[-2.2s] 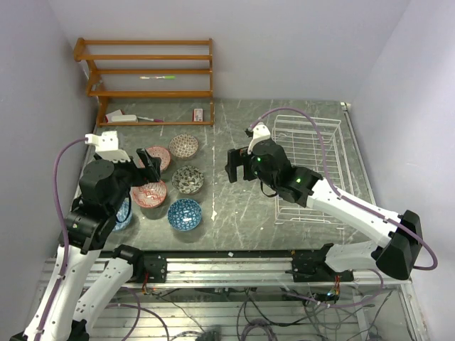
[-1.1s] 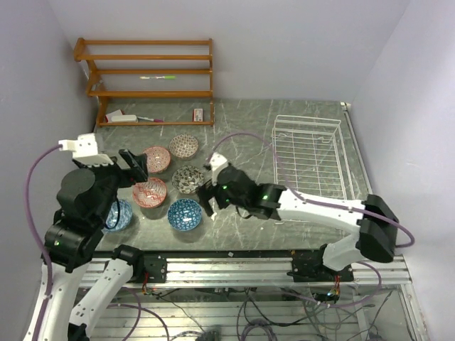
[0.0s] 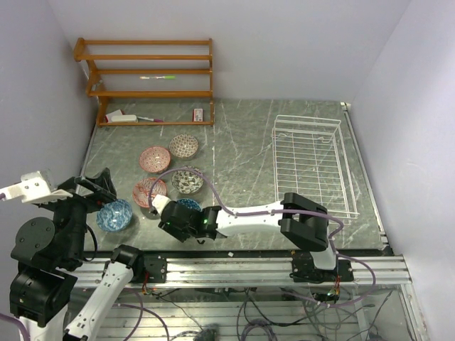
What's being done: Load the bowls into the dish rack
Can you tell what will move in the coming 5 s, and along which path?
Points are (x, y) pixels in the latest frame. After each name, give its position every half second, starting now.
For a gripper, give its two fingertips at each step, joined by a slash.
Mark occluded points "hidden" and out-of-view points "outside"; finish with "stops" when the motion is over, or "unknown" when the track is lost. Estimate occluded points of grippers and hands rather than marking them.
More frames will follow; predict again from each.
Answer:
blue bowl with red diamond exterior: (185, 215) hidden hidden (255, 150) (290, 148) (290, 155) (294, 155) (295, 153) (287, 153) (289, 152) (292, 154)
robot's right gripper: (175, 231)/(180, 223) (178, 224)/(178, 223) (189, 196)/(190, 195) (258, 141)/(259, 141) (294, 143)/(294, 144) (295, 145)/(295, 146) (296, 145)/(296, 146) (300, 145)/(300, 146) (291, 142)/(291, 144) (297, 144)/(297, 146) (303, 144)/(303, 146)

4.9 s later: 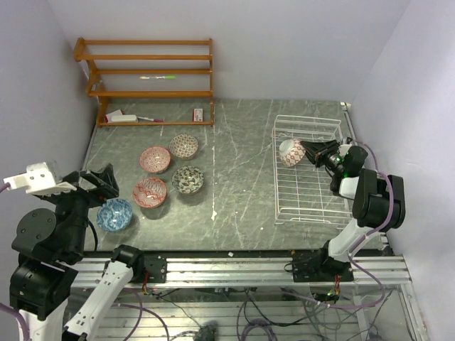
blue bowl with red diamond exterior: (292, 153) (292, 158) (292, 164) (292, 166) (292, 166) (292, 167) (293, 181) (293, 199) (293, 205) stops
robot's left gripper: (77, 171)/(109, 164) (77, 172)/(109, 164) (77, 172)/(110, 164) (77, 172)/(110, 165) (76, 174)/(108, 167) (77, 177)/(109, 169) (76, 178)/(109, 171) (75, 181)/(108, 174) (74, 183)/(106, 176) (75, 183)/(107, 176) (70, 182)/(103, 174)
robot's right gripper: (302, 144)/(301, 146) (303, 149)/(304, 153) (305, 154)/(307, 160) (306, 137)/(316, 148) (292, 142)/(307, 148) (290, 149)/(306, 154) (291, 162)/(307, 167) (282, 178)/(299, 182) (287, 181)/(305, 186) (270, 153)/(293, 155) (195, 174)/(213, 161)

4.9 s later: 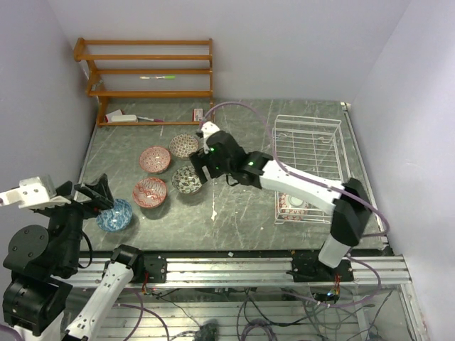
black floral bowl with pink exterior: (188, 180) (188, 180) hidden hidden hidden (277, 143) (287, 154) (289, 153) (292, 152) (293, 150) (294, 148)
robot's right gripper: (197, 172)/(216, 160) (179, 196)/(190, 179) (176, 197)/(185, 183) (182, 186)/(184, 185) (200, 171)/(202, 170) (271, 138)/(272, 138) (288, 145)/(289, 145) (292, 143)/(292, 143) (298, 143)/(298, 145) (300, 141)/(300, 141) (300, 137)/(300, 138)

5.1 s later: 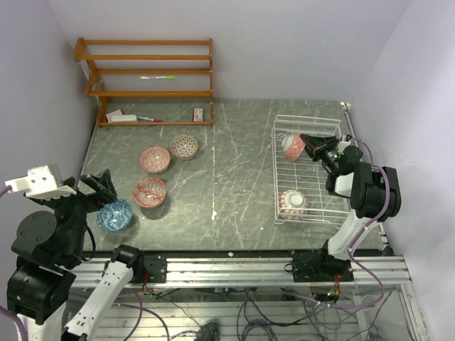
black floral bowl with pink exterior: (294, 147) (291, 148) (290, 155) (289, 157) (289, 157) (289, 157) (290, 158) (292, 167) (292, 169) (292, 169) (300, 175)
robot's right gripper: (301, 136)/(301, 138) (303, 140)/(303, 144) (305, 149)/(307, 156) (300, 131)/(313, 144) (284, 137)/(305, 143) (285, 144)/(306, 148) (285, 147)/(304, 150) (295, 147)/(298, 147) (305, 143)/(310, 145) (284, 152)/(290, 152) (286, 160)/(292, 159)

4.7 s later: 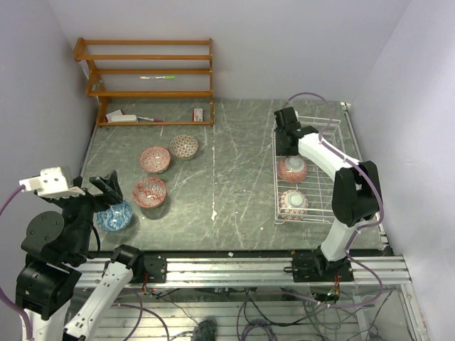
black floral bowl with pink exterior: (293, 170) (306, 180) (316, 188) (322, 193) (329, 202) stops
robot's left gripper: (82, 176)/(114, 171) (83, 177)/(116, 172) (86, 177)/(118, 172) (87, 177)/(119, 172) (90, 177)/(122, 173) (91, 177)/(123, 173) (88, 171)/(120, 166) (42, 182)/(76, 170) (41, 188)/(75, 175) (50, 186)/(83, 172) (54, 185)/(87, 172)
robot's right gripper: (282, 153)/(287, 153) (291, 164)/(297, 163) (307, 176)/(313, 176) (305, 173)/(311, 174) (317, 183)/(322, 186) (313, 170)/(320, 172) (237, 137)/(259, 136) (160, 179)/(174, 166) (142, 211)/(149, 193) (145, 216)/(150, 200) (148, 208)/(150, 201)

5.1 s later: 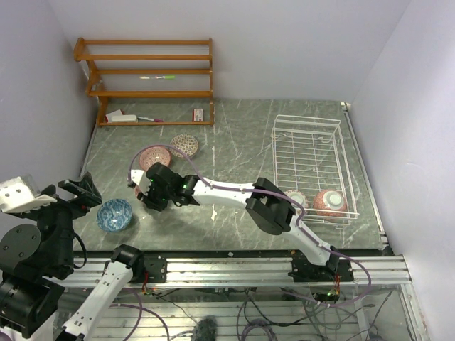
red patterned bowl with white exterior: (151, 192) (163, 186) (196, 172) (263, 139) (290, 156) (289, 158) (294, 155) (294, 153) (287, 153) (288, 155) (289, 157)
robot's left gripper: (54, 185)/(87, 172) (53, 186)/(86, 173) (53, 186)/(86, 174) (54, 186)/(87, 173) (55, 184)/(88, 172) (56, 184)/(88, 172) (59, 183)/(92, 171) (60, 180)/(93, 168) (62, 179)/(94, 167) (64, 179)/(96, 168) (65, 179)/(98, 168)
robot's right gripper: (149, 207)/(150, 202) (155, 204)/(156, 203) (186, 179)/(187, 178) (258, 135)/(259, 135) (294, 147)/(294, 148) (295, 147)/(295, 147) (303, 143)/(303, 144) (299, 143)/(299, 144) (292, 143)/(292, 143) (297, 145)/(297, 147) (301, 149)/(301, 153)

